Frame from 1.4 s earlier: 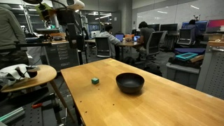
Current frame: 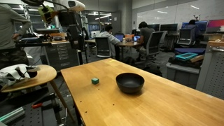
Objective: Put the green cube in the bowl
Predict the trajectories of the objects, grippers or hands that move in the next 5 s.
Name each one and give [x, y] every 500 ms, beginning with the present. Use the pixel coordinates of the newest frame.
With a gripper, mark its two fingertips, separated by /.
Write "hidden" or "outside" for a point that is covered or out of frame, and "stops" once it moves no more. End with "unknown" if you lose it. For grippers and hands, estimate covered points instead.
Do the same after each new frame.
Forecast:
green cube: [95, 81] [95, 81] [95, 81] [95, 81] [95, 81] [95, 81] [95, 81] [96, 81] [97, 76] [102, 68] [112, 66]
gripper: [78, 49]/[74, 49] [84, 54]/[78, 52] [86, 61]/[79, 59] [91, 69]/[83, 67] [95, 75]/[86, 73] [96, 80]/[88, 77] [99, 82]/[91, 80] [98, 82]/[94, 81] [100, 79]/[96, 78] [105, 69]/[101, 68] [115, 69]/[112, 67]

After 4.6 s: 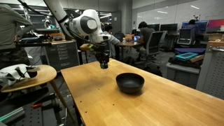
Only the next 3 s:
green cube: [104, 66] [114, 66] [117, 71] [122, 78] [127, 85] stops
gripper: [107, 68]/[103, 67] [117, 69]/[114, 67] [121, 73]/[119, 70] [122, 82]/[121, 79] [129, 81]/[126, 76] [127, 67]/[124, 62] [123, 60]/[120, 56]

